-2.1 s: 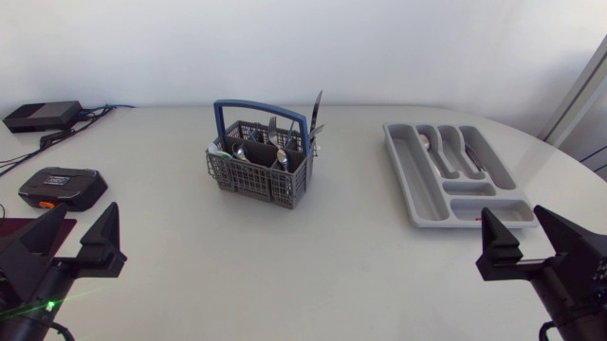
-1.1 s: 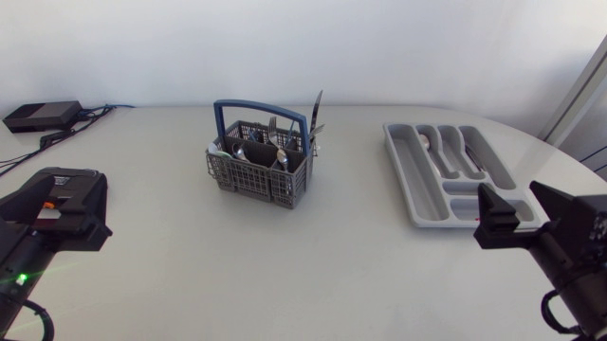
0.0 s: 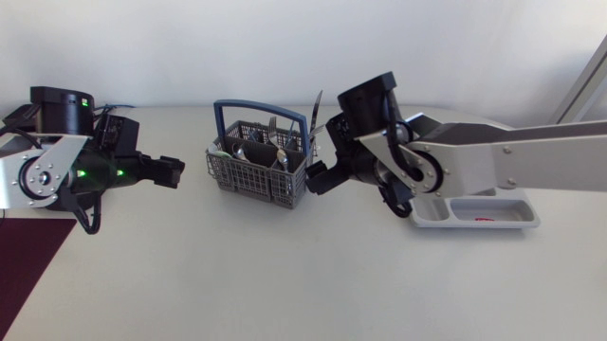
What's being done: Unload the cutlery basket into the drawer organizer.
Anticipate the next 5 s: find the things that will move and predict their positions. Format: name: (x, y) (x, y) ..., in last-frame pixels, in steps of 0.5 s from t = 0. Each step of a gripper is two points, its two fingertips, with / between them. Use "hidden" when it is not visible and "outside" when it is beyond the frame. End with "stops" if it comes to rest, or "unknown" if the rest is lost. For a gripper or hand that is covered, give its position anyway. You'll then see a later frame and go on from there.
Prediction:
gray cutlery basket with blue handle: (262, 163) (262, 163) (261, 163) (263, 167) (277, 187) (283, 195) stops
light green plastic spoon: (228, 163) (228, 163) (227, 163) (229, 169) (243, 195) (248, 204) stops
white plastic spoon: (219, 159) (219, 159) (219, 159) (220, 165) (231, 190) (235, 200) stops
robot's left gripper: (151, 159)/(187, 167) (163, 155)/(196, 163) (168, 158)/(200, 166) (168, 158)/(200, 167) (178, 167)/(209, 176) (196, 179)/(222, 193) (208, 189)/(219, 196) (227, 204)/(228, 205) (224, 204)/(225, 205) (209, 170)/(218, 187) (238, 181)/(243, 205)
robot's right gripper: (318, 171)/(355, 152) (300, 154)/(325, 143) (297, 147)/(308, 141) (300, 146)/(307, 143) (328, 175)/(334, 171) (347, 188)/(377, 169) (353, 210)/(359, 206) (343, 195)/(346, 193) (343, 187)/(346, 185) (347, 207)/(375, 184) (341, 236)/(369, 203)

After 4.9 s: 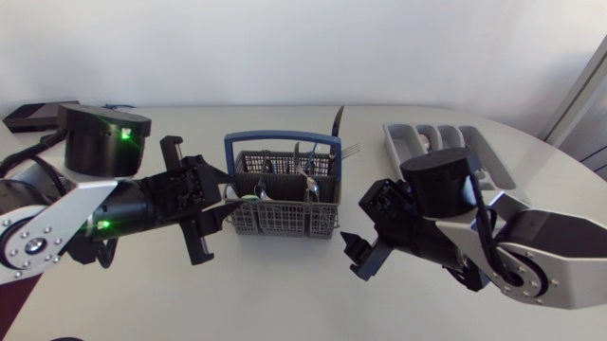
light green plastic spoon: (251, 204) (251, 204) (251, 204) (251, 202) (252, 170) (271, 170) (293, 176) (310, 180) (311, 179) (321, 182) (371, 197)
robot's left gripper: (236, 180)/(242, 203) (245, 185)/(248, 208) (249, 189)/(251, 198) (248, 193)/(248, 194) (237, 153)/(237, 154) (244, 159)/(245, 160) (282, 167)/(283, 167) (296, 175)/(297, 176) (297, 176)/(298, 177) (294, 175)/(305, 181) (247, 103)/(287, 117)
robot's right gripper: (341, 237)/(368, 203) (341, 236)/(369, 203) (343, 241)/(370, 208) (345, 245)/(372, 211) (347, 240)/(375, 204) (339, 232)/(372, 190) (305, 207)/(334, 166) (304, 191)/(315, 176) (309, 182)/(311, 178) (309, 182)/(310, 179) (330, 207)/(331, 204)

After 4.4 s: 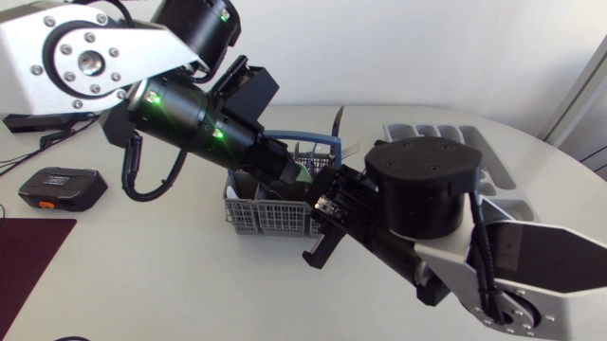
light green plastic spoon: (311, 179) (361, 194) (410, 208) (449, 216) (471, 213) (483, 213) (479, 218) stops
robot's left gripper: (296, 176)/(300, 178) (262, 116)/(301, 128) (226, 122)/(263, 147) (221, 135)/(255, 161) (222, 144)/(255, 171) (224, 155)/(254, 184) (227, 166)/(254, 197) (212, 177)/(239, 201) (215, 183)/(232, 194) (227, 189)/(236, 194) (229, 190)/(231, 191)
robot's right gripper: (309, 181)/(311, 179) (317, 207)/(318, 204) (392, 206)/(393, 203) (438, 219)/(439, 216) (471, 209)/(471, 207) (477, 214)/(476, 207) (485, 213)/(485, 197) (459, 208)/(463, 186) (438, 216)/(443, 191) (437, 223)/(442, 198) (438, 225)/(444, 199)

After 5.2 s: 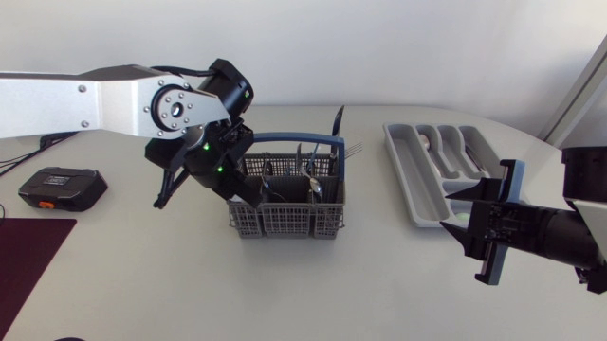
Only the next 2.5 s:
white plastic spoon: (243, 206) (268, 202) (294, 198) (311, 198) (317, 202) (318, 203)
robot's left gripper: (233, 191)/(233, 191) (228, 144)/(228, 144) (244, 149)/(244, 149) (291, 183)/(291, 183) (297, 184)/(297, 184) (298, 186)/(298, 186)
robot's right gripper: (440, 225)/(445, 200) (428, 235)/(433, 209) (397, 231)/(409, 201) (340, 224)/(354, 193) (310, 221)/(322, 198) (311, 208)/(314, 202)

